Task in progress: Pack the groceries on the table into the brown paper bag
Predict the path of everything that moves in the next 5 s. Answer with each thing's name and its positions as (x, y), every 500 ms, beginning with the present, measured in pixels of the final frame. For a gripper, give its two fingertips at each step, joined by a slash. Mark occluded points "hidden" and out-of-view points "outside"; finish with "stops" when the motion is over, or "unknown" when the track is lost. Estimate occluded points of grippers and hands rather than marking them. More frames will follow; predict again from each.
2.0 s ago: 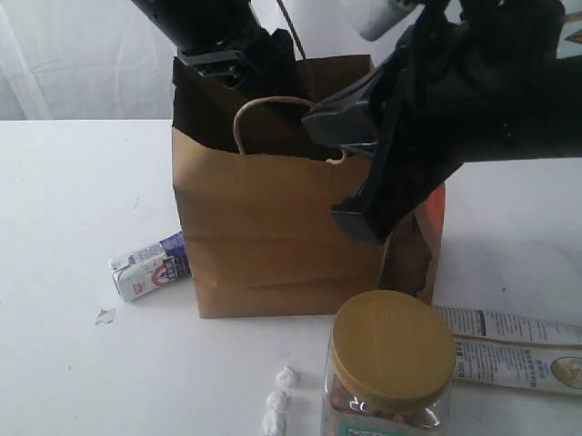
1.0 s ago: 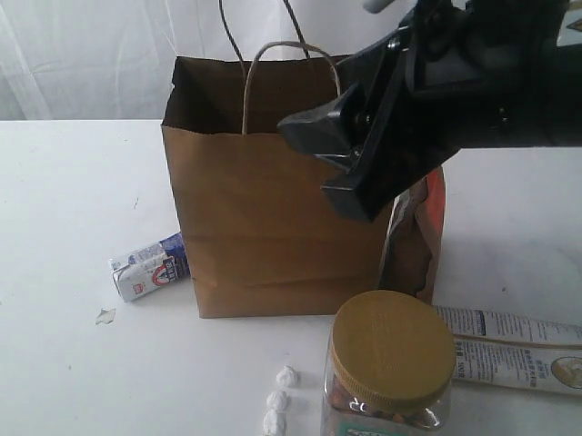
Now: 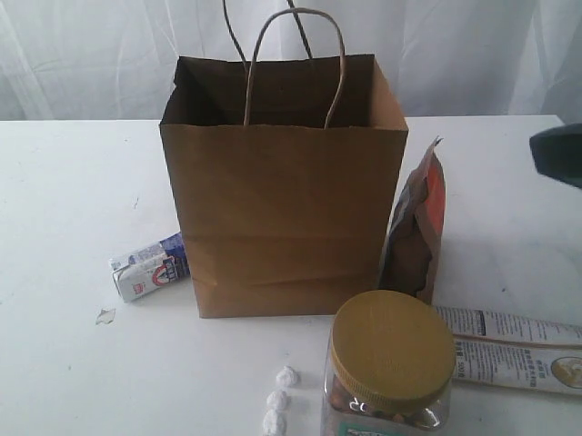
robot's right gripper: (529, 162)/outside (477, 268)/(542, 224) (471, 258)/(536, 215) (471, 257)/(536, 215) (468, 251)/(533, 207) (470, 257)/(536, 215) (399, 325)/(470, 279) (361, 346)/(431, 301) (343, 338)/(430, 283) (309, 368)/(395, 315) (336, 365)/(417, 299)

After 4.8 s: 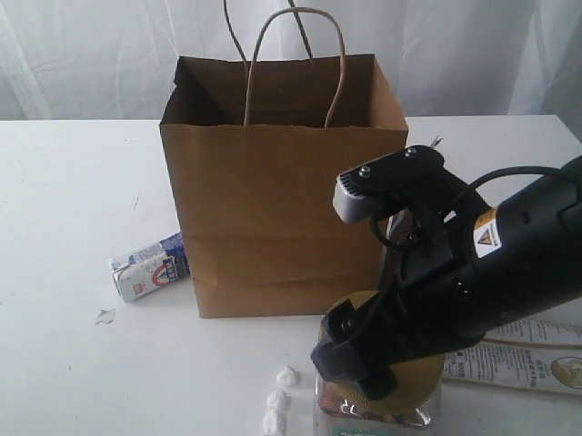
clear nut jar with gold lid: (380, 374) (381, 374) (382, 374) (382, 374) (382, 374) (399, 382) (414, 385) (411, 376) (406, 369) (415, 331) (434, 216)
robot's right gripper: (318, 367)/(402, 309) (328, 351)/(410, 286) (331, 368)/(405, 284) (325, 387)/(393, 299) (322, 398)/(388, 312) (337, 417)/(398, 324) (388, 421)/(430, 312) (398, 433)/(429, 318) (384, 420)/(426, 317) (410, 363)/(486, 268) (540, 141)/outside

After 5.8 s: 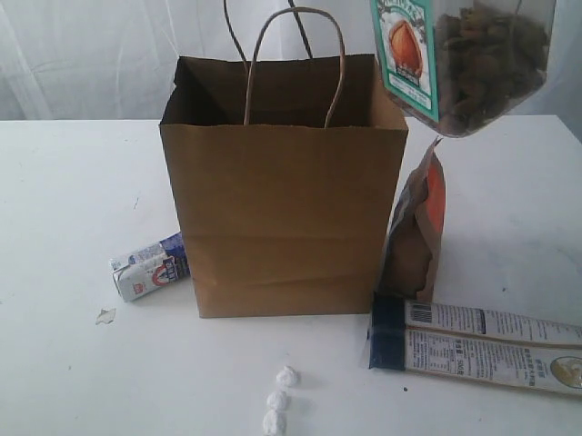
clear nut jar with gold lid: (464, 32) (423, 17) (383, 3) (315, 33) (301, 51) (303, 64) (304, 77) (302, 74) (297, 89) (291, 116) (309, 111)
robot's right gripper: outside outside outside outside (215, 21)/outside (226, 45)/outside (239, 62)/(326, 2) (236, 61)/outside (243, 92)/(315, 17) (239, 113)/(306, 30) (252, 107)/(332, 33)

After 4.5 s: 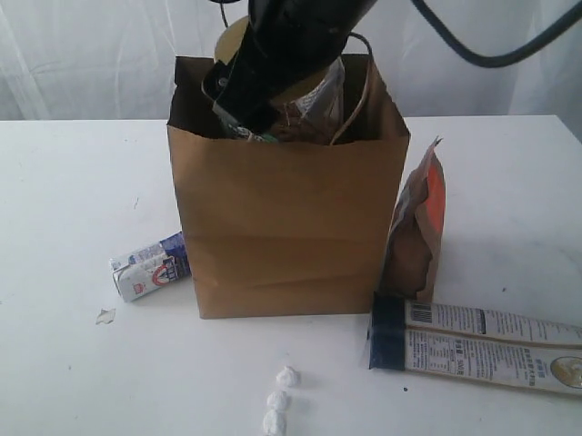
clear nut jar with gold lid: (291, 116) (309, 111) (344, 162) (340, 159) stops
robot's right gripper: (239, 113)/(306, 30) (252, 107)/(332, 33) (249, 98)/(332, 27) (249, 99)/(331, 28) outside outside (524, 5)/outside (449, 212)/(560, 202) (385, 255)/(481, 240) (363, 305)/(447, 272) (328, 302)/(369, 285)

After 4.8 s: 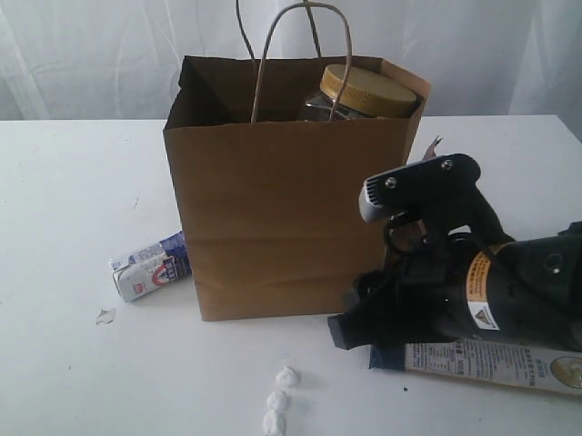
small white candy: (287, 376) (287, 376) (287, 376) hidden hidden hidden hidden hidden hidden (423, 23) (394, 60)
robot's right gripper: (347, 303)/(401, 282) (328, 335)/(366, 321) (292, 334)/(331, 323) (271, 358)/(311, 344) (267, 377)/(305, 363) (272, 378)/(291, 371) (283, 351)/(290, 349) (338, 243)/(346, 241) (407, 15)/(416, 14) (428, 10)/(437, 10) (389, 54)/(398, 55)

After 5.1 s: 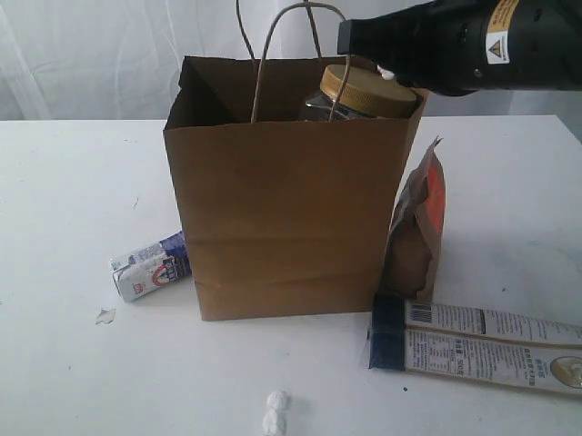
small white candy: (387, 69) (403, 77) (409, 81) stops
robot's right gripper: (380, 54)/(400, 56) (364, 51)/(410, 53) (456, 34)/(512, 30) (450, 168)/(501, 153) (444, 245)/(490, 224) (386, 304)/(422, 279) (318, 378)/(346, 336) (286, 399)/(315, 368) (256, 389)/(291, 369) (259, 402)/(295, 385) (266, 406)/(290, 394)

